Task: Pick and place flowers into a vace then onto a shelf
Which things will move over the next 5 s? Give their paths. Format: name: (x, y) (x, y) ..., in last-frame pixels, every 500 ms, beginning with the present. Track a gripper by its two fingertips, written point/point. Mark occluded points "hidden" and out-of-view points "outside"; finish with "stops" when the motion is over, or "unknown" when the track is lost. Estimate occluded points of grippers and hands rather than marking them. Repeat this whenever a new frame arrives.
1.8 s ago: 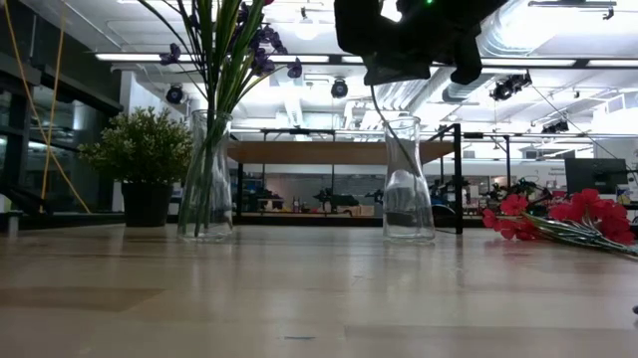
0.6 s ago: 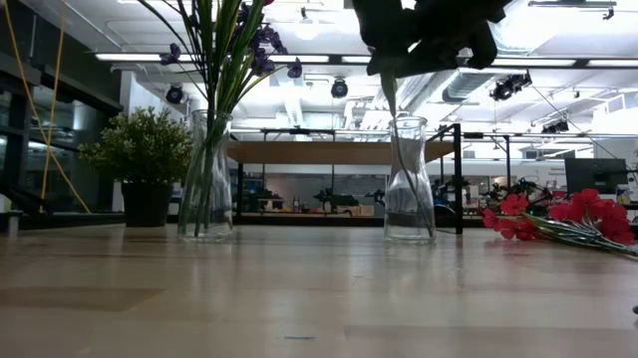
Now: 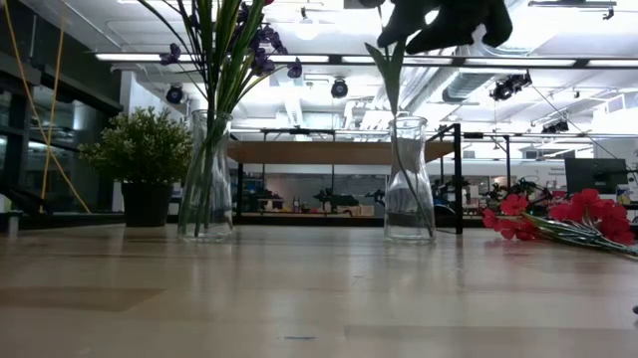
robot's right gripper: (381, 45)/(403, 53) (399, 13)/(418, 27) outside/(463, 19) (516, 6)/(517, 38) (599, 34)/(606, 64) (624, 42)/outside (618, 44)/outside (596, 65)/(636, 81) (579, 85)/(622, 95) (581, 108)/(626, 111) (589, 108)/(636, 112)

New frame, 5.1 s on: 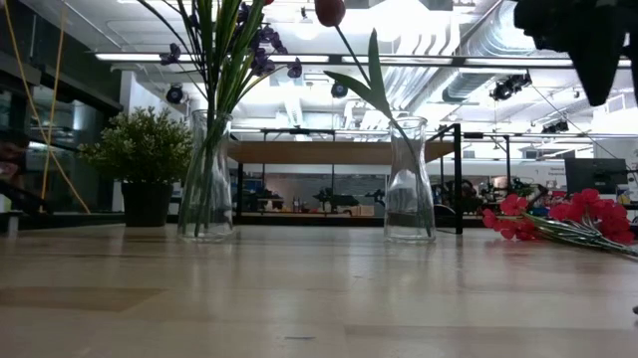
robot's right gripper: (599, 105)/outside (601, 116)/outside (614, 140)/outside (625, 139)/outside (613, 114)/outside outside (615, 176)/outside (598, 175)/outside (581, 180)/(622, 191) (573, 208)/(616, 213) (571, 211)/(614, 214)

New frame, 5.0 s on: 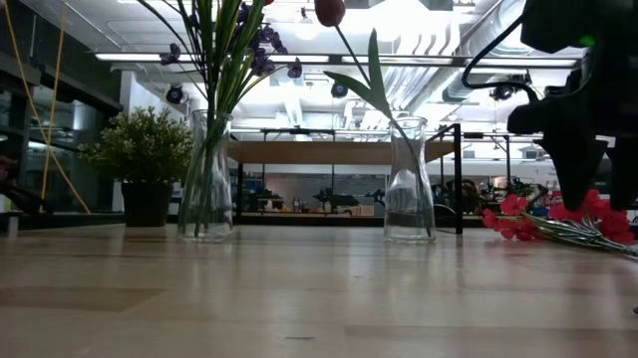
bunch of red flowers: (570, 223) (570, 223) (570, 223) (570, 223) (564, 222) (553, 222) (549, 219) (549, 209) (549, 197) (551, 185) (548, 168)
robot's right gripper: (571, 211)/(614, 214) (578, 233)/(624, 233) (570, 252)/(617, 250) (572, 252)/(619, 249) (582, 252)/(611, 250) (592, 251)/(604, 250) (601, 252)/(605, 251) (599, 240)/(602, 240) (587, 219)/(590, 219) (580, 204)/(583, 204) (578, 182)/(580, 182)

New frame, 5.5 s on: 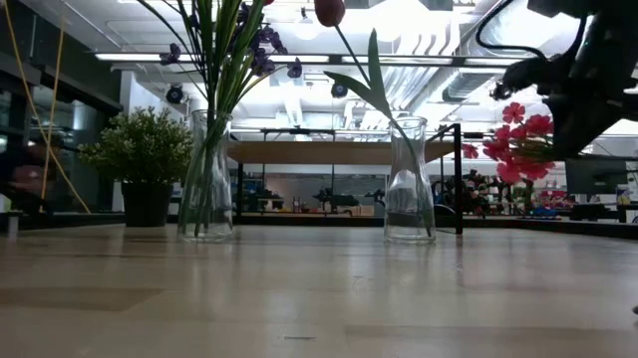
bunch of red flowers: (538, 147) (509, 87) (484, 36) (459, 4) hidden hidden (490, 2) (446, 6) (431, 11) (420, 18) (414, 25)
robot's right gripper: (556, 162)/(559, 162) (514, 102)/(516, 103) (487, 49)/(488, 50) (454, 1)/(454, 3) outside outside outside outside outside outside (409, 13)/(410, 13)

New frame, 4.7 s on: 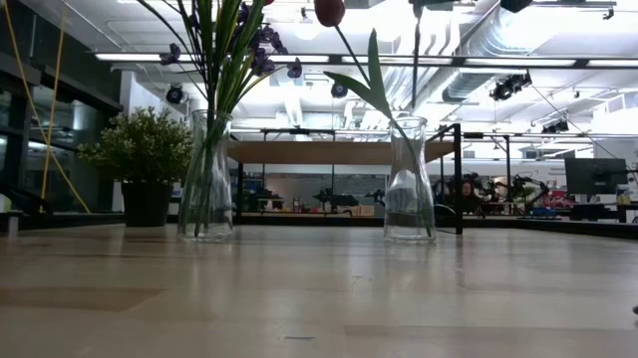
bunch of red flowers: (417, 20) (413, 28) (409, 36) (407, 47) (404, 58) (401, 70) (400, 87) (400, 99) stops
robot's right gripper: (415, 3)/(416, 4) (406, 17)/(408, 18) (404, 25)/(405, 25) (398, 34)/(400, 34) (394, 49)/(395, 49) (391, 53)/(397, 55) (388, 64)/(398, 68) (385, 68)/(402, 74) (383, 72)/(403, 80) (395, 54)/(413, 69) (454, 21)/(459, 53)

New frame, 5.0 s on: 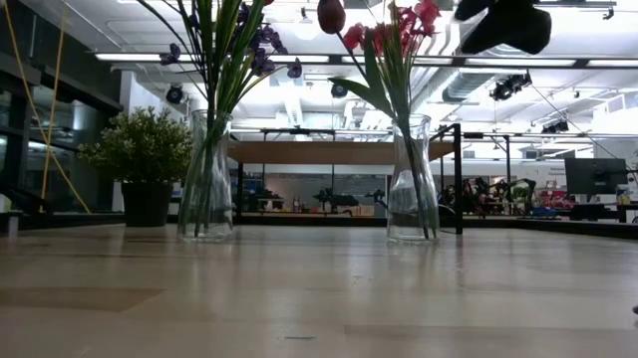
robot's right gripper: (454, 21)/(459, 53) outside outside outside outside outside outside outside outside outside outside

